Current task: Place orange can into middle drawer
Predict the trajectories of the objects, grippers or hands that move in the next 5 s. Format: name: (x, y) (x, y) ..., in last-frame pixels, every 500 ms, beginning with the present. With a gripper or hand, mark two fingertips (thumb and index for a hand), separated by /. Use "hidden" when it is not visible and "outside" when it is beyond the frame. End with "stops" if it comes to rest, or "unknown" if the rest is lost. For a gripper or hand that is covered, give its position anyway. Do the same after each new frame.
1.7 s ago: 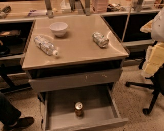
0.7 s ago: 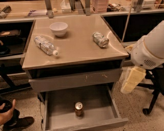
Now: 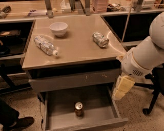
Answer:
robot gripper: (115, 99)/(117, 58) (108, 108)/(109, 68) (99, 117)/(100, 80) (92, 123)/(94, 89) (90, 124)/(93, 90) (84, 120)/(90, 91) (81, 118)/(89, 91) (80, 117)/(88, 92) (78, 117)/(85, 93) (77, 118)/(84, 94) (75, 119)/(83, 96)
human hand: outside (2, 105)/(11, 99) outside outside (4, 105)/(14, 99) (9, 102)/(18, 97) (7, 103)/(17, 97) (4, 103)/(14, 96) (5, 102)/(15, 95) (5, 103)/(14, 96) (4, 102)/(13, 98)

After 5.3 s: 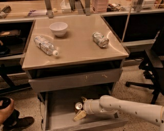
orange can: (79, 109) (79, 109) (79, 109) (79, 107) (79, 105) (78, 101) (78, 92) (78, 87) (77, 74) (77, 58) (77, 51)
robot gripper: (74, 120)/(82, 97) (74, 116)/(80, 100) (73, 112)/(78, 102) (73, 110)/(78, 100) (72, 107)/(77, 97) (72, 103)/(77, 92) (70, 94)/(76, 82) (70, 90)/(76, 78) (68, 78)/(75, 65) (68, 62)/(76, 47) (68, 55)/(77, 39)

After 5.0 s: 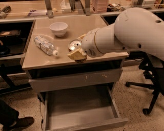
orange can: (77, 51) (77, 47) (77, 37) (76, 35) (76, 36) (76, 39) (75, 42) (74, 42) stops
robot gripper: (68, 55)/(77, 39) (67, 50)/(76, 35) (67, 38)/(76, 26) (67, 35)/(76, 24) (68, 35)/(76, 26) (68, 38)/(76, 29) (68, 40)/(76, 31) (67, 41)/(75, 32) (66, 41)/(75, 32) (66, 42)/(75, 32) (66, 44)/(75, 32)
human hand: outside outside outside (0, 77)/(2, 78) (1, 78)/(4, 78) (1, 79)/(6, 78) (2, 81)/(9, 79) (2, 81)/(8, 78) outside outside outside

